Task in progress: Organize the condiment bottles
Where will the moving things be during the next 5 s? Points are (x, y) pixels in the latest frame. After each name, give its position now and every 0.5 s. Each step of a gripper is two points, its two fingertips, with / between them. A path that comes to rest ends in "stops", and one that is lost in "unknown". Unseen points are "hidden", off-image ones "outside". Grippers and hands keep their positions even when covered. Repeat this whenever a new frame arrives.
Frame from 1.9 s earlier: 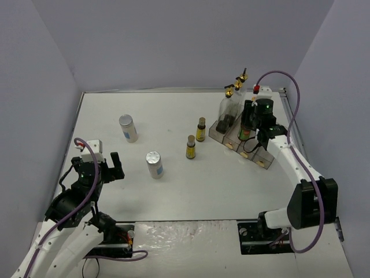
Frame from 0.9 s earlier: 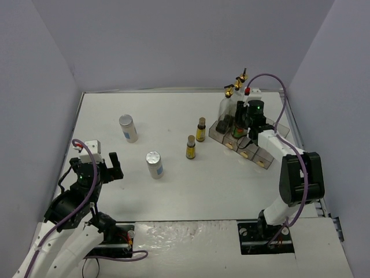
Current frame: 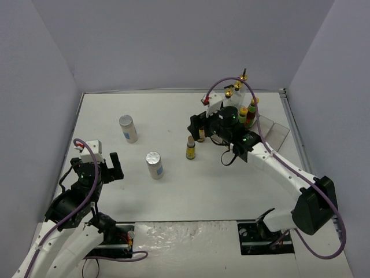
small yellow-label bottle: (191, 148) (191, 148) (194, 150) hidden (264, 124) (265, 121) stops
small yellow-label bottle: (201, 130) hidden hidden (201, 130) (201, 130) (201, 130) (201, 130) (201, 130) (201, 131) (205, 135) (215, 135)
robot's right gripper: (189, 127)/(205, 118) (180, 143)/(192, 135) (191, 147)/(196, 144) (239, 121)/(245, 121) (262, 118)/(268, 119) (264, 114)/(269, 115) (259, 111)/(276, 114) (217, 101)/(238, 97) (191, 127)/(207, 121) (194, 125)/(198, 123) (217, 126)/(222, 125)

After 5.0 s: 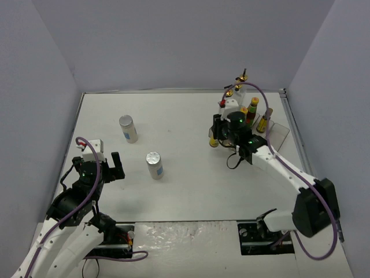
small yellow-label bottle: (215, 135) (259, 131) stops
white shaker with silver lid: (154, 165) (154, 165) (154, 165) (154, 165) (154, 165) (154, 165) (154, 165) (154, 165) hidden (277, 120) (288, 120)
robot's right gripper: (213, 127)/(219, 126) (263, 122)/(268, 124) (260, 120)/(264, 121) (257, 123)/(263, 124) (244, 113)/(264, 114) (175, 151)/(189, 136) (145, 167)/(157, 151) (149, 167)/(155, 159) (193, 147)/(202, 142) (272, 113)/(284, 117) (284, 116)/(295, 121)

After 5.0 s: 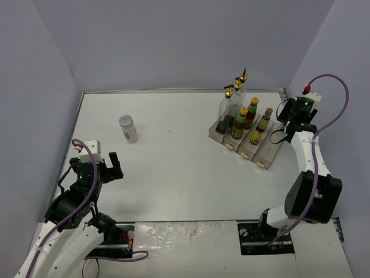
white shaker with silver lid: (288, 120) (280, 126) (280, 126) (280, 126) (280, 126) hidden (280, 126) stops
white shaker with silver lid: (128, 129) (128, 129) (128, 129) (128, 129) (128, 129) (147, 139) (178, 162) (187, 169) (187, 169) (187, 169) (200, 163)
robot's left gripper: (95, 165)/(119, 161) (95, 165)/(119, 161) (106, 162)/(128, 157) (116, 124)/(136, 117) (123, 119)/(139, 116) (134, 125)/(145, 124) (181, 149)/(191, 153) (182, 151)/(199, 160) (141, 142)/(163, 145) (100, 164)/(123, 162) (102, 164)/(125, 163)
robot's right gripper: (285, 116)/(295, 121) (278, 118)/(288, 122) (275, 118)/(292, 125) (286, 94)/(305, 106) (259, 105)/(280, 112) (248, 115)/(269, 118) (234, 132)/(254, 127) (226, 144)/(244, 136) (200, 158)/(216, 146) (178, 172)/(192, 158) (180, 168)/(188, 160)

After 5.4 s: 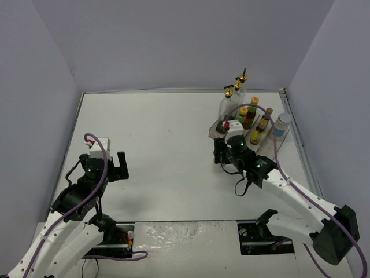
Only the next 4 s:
white shaker with silver lid: (222, 154) (273, 140) (279, 133) (274, 138) stops
robot's left gripper: (103, 164)/(126, 163) (104, 164)/(127, 163) (104, 164)/(127, 163) (104, 164)/(127, 163) (101, 164)/(124, 162) (92, 154)/(117, 152) (93, 159)/(118, 157) (97, 157)/(121, 156) (97, 156)/(121, 154)
robot's right gripper: (215, 153)/(226, 150) (272, 130)/(284, 135) (276, 125)/(287, 130) (271, 131)/(281, 135) (277, 115)/(298, 124) (280, 123)/(306, 130) (280, 146)/(306, 152) (275, 148)/(300, 153) (275, 148)/(300, 153)

